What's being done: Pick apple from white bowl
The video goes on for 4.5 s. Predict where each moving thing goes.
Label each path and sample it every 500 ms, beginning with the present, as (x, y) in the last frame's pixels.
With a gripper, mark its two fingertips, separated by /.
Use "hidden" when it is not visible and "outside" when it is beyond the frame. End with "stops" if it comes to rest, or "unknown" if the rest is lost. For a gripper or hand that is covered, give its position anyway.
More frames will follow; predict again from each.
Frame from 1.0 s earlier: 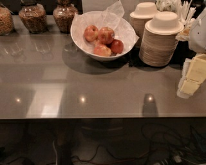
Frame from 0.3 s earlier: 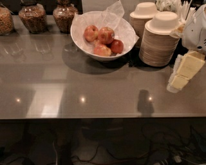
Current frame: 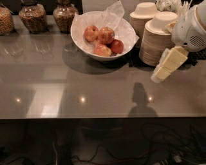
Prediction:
red apple: (106, 35) (106, 35) (106, 35) (106, 35) (106, 35) (106, 35) (106, 35) (106, 35) (106, 35) (110, 33)
robot gripper: (155, 80)/(166, 27) (134, 63)/(150, 17) (119, 50)/(137, 9) (110, 47)/(127, 11) (103, 47)/(119, 14) (99, 47)/(115, 17) (98, 47)/(113, 19) (99, 46)/(112, 22) (100, 45)/(110, 28) (105, 43)/(114, 26)

